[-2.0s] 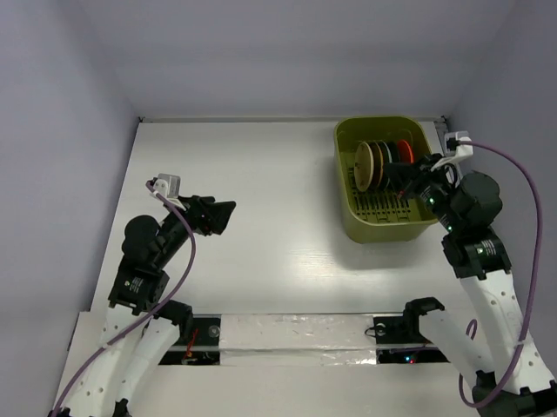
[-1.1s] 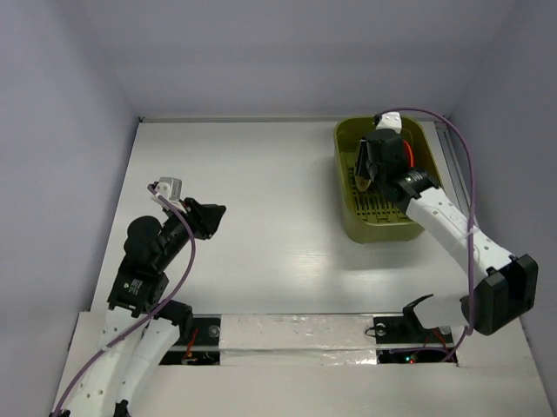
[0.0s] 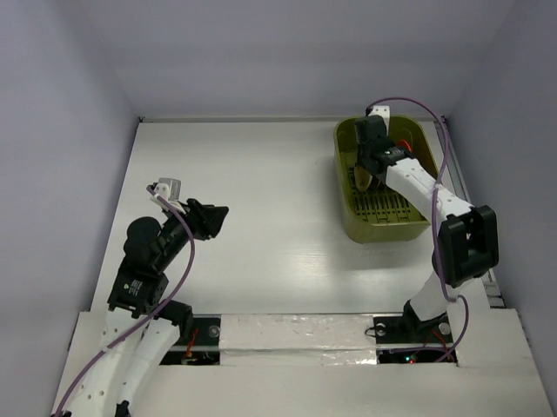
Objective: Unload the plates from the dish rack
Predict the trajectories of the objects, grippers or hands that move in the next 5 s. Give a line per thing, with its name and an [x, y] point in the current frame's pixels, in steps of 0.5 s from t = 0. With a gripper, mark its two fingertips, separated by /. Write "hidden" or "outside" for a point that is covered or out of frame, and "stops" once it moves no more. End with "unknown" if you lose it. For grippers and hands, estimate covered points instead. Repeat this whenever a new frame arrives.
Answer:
cream plate: [364, 167] [364, 167] [356, 161] [366, 146] [271, 152] [245, 209] [244, 218] stops
right gripper: [358, 162]/[369, 164] [359, 162]/[366, 163] [362, 158]/[367, 160] [373, 152]/[378, 155] [296, 146]/[298, 153] [262, 196]/[264, 201] [262, 200]/[265, 211] [291, 185]/[293, 201] [365, 177]/[373, 182] [368, 170]/[379, 173] [367, 167]/[377, 170]

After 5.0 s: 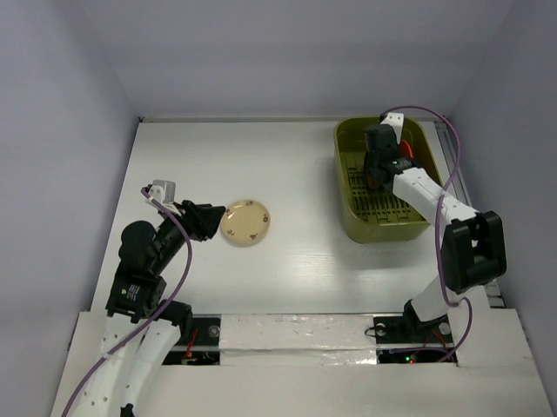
yellow patterned plate: [373, 166] [370, 164] [350, 154] [313, 143] [239, 211] [243, 216] stops
right gripper: [367, 167]/[377, 169] [371, 166]/[377, 168] [359, 158]/[364, 161] [337, 148]/[339, 155] [259, 201]/[261, 206] [261, 207]/[264, 212] [260, 208]/[267, 219] [345, 164]/[353, 171] [369, 173]/[380, 175] [370, 173]/[381, 175] [374, 173]/[385, 175]

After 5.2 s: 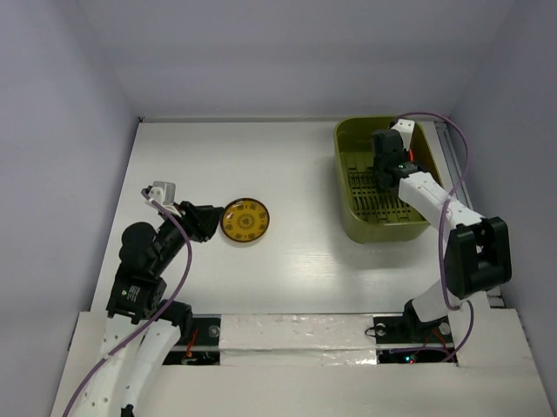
blue patterned plate: [383, 166] [383, 166] [373, 160] [315, 176] [249, 199] [244, 212] [245, 219] stops
black plate: hidden hidden hidden hidden [392, 165] [392, 165] [392, 165] [392, 165] [392, 165] [392, 165] [378, 159]
right gripper: [375, 173]/[386, 175] [377, 173]/[383, 175] [366, 166]/[372, 169] [322, 180]/[326, 183] [270, 197]/[272, 202] [261, 207]/[266, 213] [292, 193]/[301, 201] [362, 172]/[373, 177] [383, 168]/[393, 172] [380, 162]/[390, 165] [379, 157]/[384, 161]

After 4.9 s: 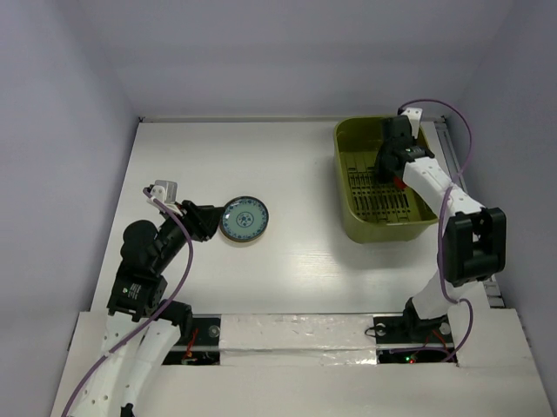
black plate: [386, 162] [347, 147] [294, 164] [237, 215] [242, 218] stops
orange plate: [402, 164] hidden hidden [402, 164] [402, 164] [402, 164] [402, 164] [402, 164] [402, 164] [402, 159] [385, 149]
right gripper: [384, 159]/[389, 162] [361, 151]/[365, 157] [318, 165]/[320, 172] [259, 202]/[262, 208] [261, 204]/[264, 214] [275, 193]/[279, 208] [324, 172]/[328, 186] [398, 162]/[407, 172] [395, 168]/[406, 171] [395, 163]/[401, 166] [382, 154]/[387, 158]

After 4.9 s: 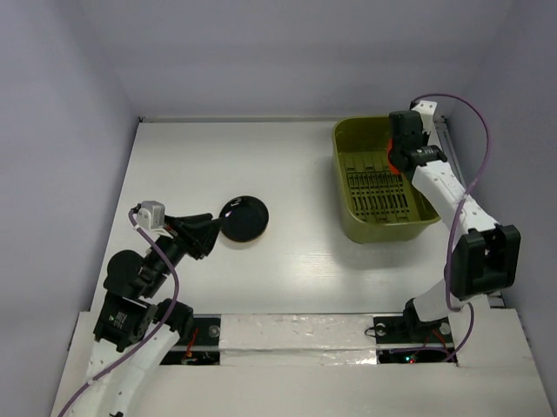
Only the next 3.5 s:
orange plate: [399, 151] [331, 140] [260, 199] [244, 213] stops
left gripper: [225, 218]/[222, 224] [226, 217]/[223, 223] [228, 211]/[224, 219] [227, 209]/[224, 217] [227, 209]/[224, 217] [227, 209]/[224, 217] [225, 207]/[223, 215] [225, 204]/[221, 213]
right gripper: [391, 155]/[396, 158] [349, 150]/[352, 157] [279, 199]/[281, 204] [261, 210]/[264, 215] [259, 211]/[268, 217] [298, 205]/[307, 219] [374, 182]/[381, 214] [404, 193]/[404, 226]

